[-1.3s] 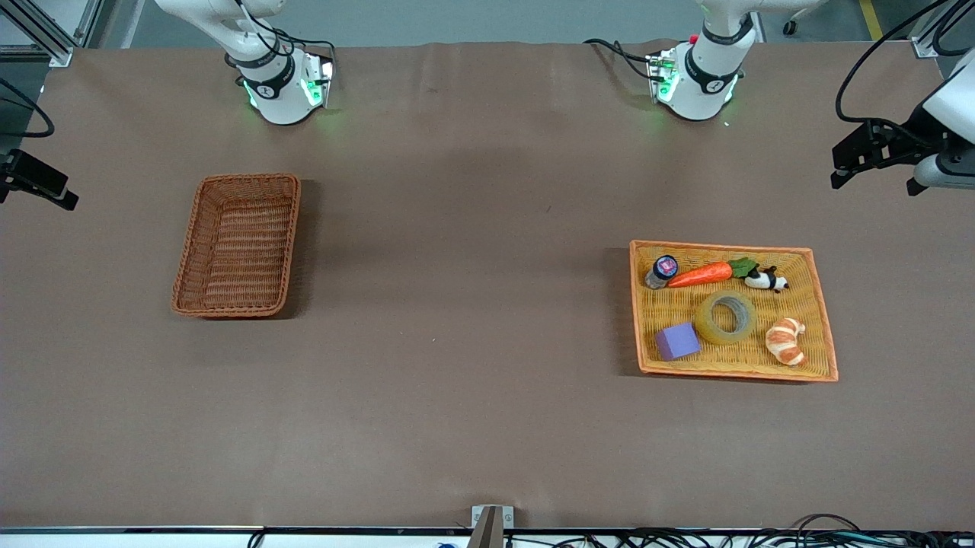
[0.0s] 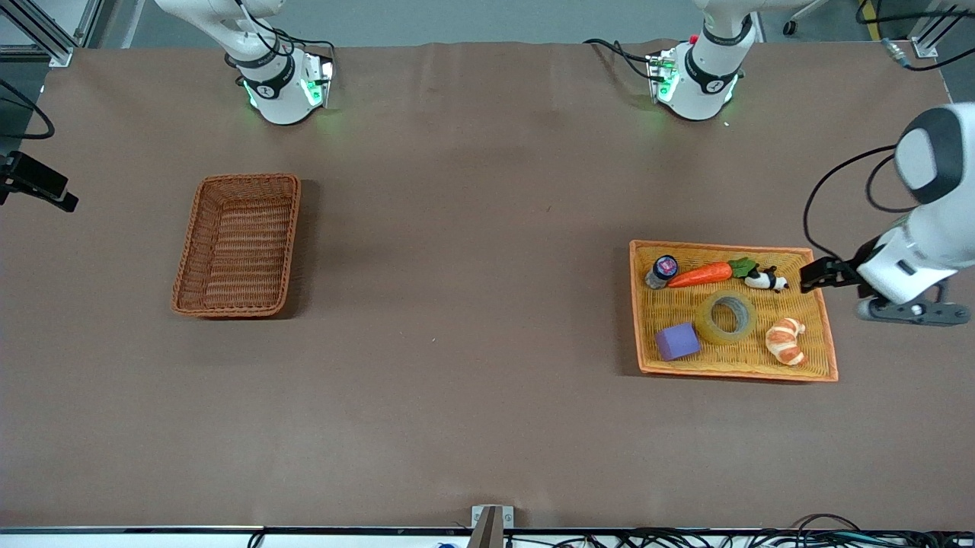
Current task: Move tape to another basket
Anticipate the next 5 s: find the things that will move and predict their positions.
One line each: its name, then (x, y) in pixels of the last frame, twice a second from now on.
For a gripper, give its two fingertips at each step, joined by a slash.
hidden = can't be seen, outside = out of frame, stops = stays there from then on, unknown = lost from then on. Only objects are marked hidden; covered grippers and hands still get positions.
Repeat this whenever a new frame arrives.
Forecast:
yellowish tape roll: (725, 317) (725, 317) (725, 317) (722, 316) (676, 298) (590, 292) (489, 294) (485, 292) stops
robot's left gripper: (802, 289)/(855, 293) (759, 303)/(804, 307) (738, 311)/(769, 314) (742, 317)/(752, 318) (727, 295)/(738, 296) (587, 287)/(597, 286) (504, 286)/(512, 284) (489, 299)/(513, 292) (607, 335)/(658, 323) (778, 257)/(847, 256) (810, 191)/(877, 193)
robot's right gripper: (8, 199)/(72, 205) (8, 199)/(72, 205) (8, 199)/(72, 205) (8, 199)/(72, 205) (8, 199)/(72, 205) (8, 199)/(71, 205) (8, 199)/(71, 205) (8, 199)/(72, 206) (135, 231)/(194, 226) (344, 290)/(393, 288) (424, 292)/(467, 291)

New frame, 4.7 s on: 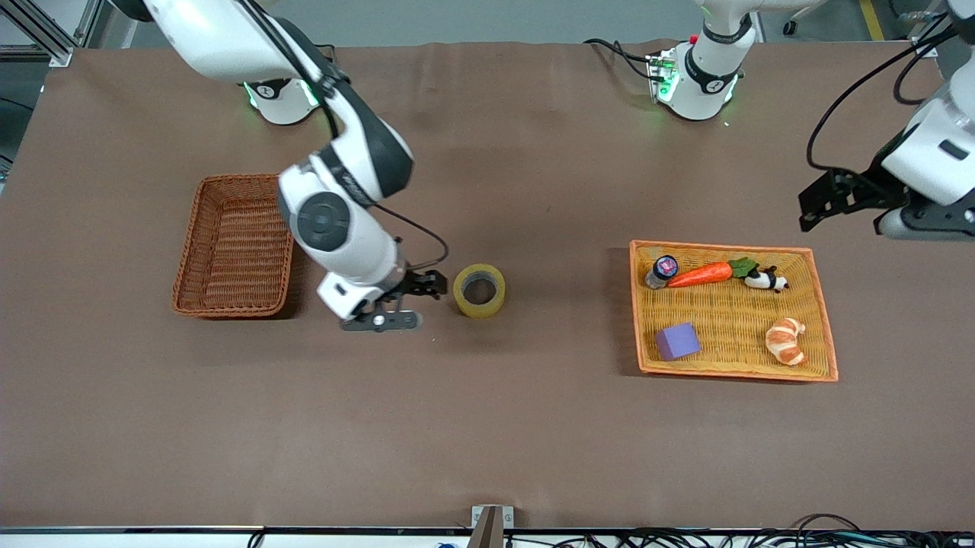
yellowish tape roll: (480, 289) (480, 289) (480, 289) (480, 289) (472, 296) (370, 280) (230, 244) (215, 229) (247, 233) stops
robot's left gripper: (806, 224)/(873, 227) (809, 178)/(875, 180) (804, 173)/(869, 174) (783, 166)/(849, 170) (788, 165)/(854, 169) (807, 164)/(872, 165) (805, 164)/(869, 165) (813, 168)/(880, 169) (817, 177)/(884, 179) (803, 178)/(869, 181) (794, 176)/(861, 180)
robot's right gripper: (391, 297)/(437, 294) (439, 284)/(480, 281) (437, 289)/(477, 286) (445, 293)/(468, 291) (450, 298)/(459, 298) (350, 285)/(361, 287) (180, 249)/(193, 248) (191, 237)/(201, 236) (225, 241)/(234, 240) (221, 244)/(244, 241) (130, 237)/(179, 232)

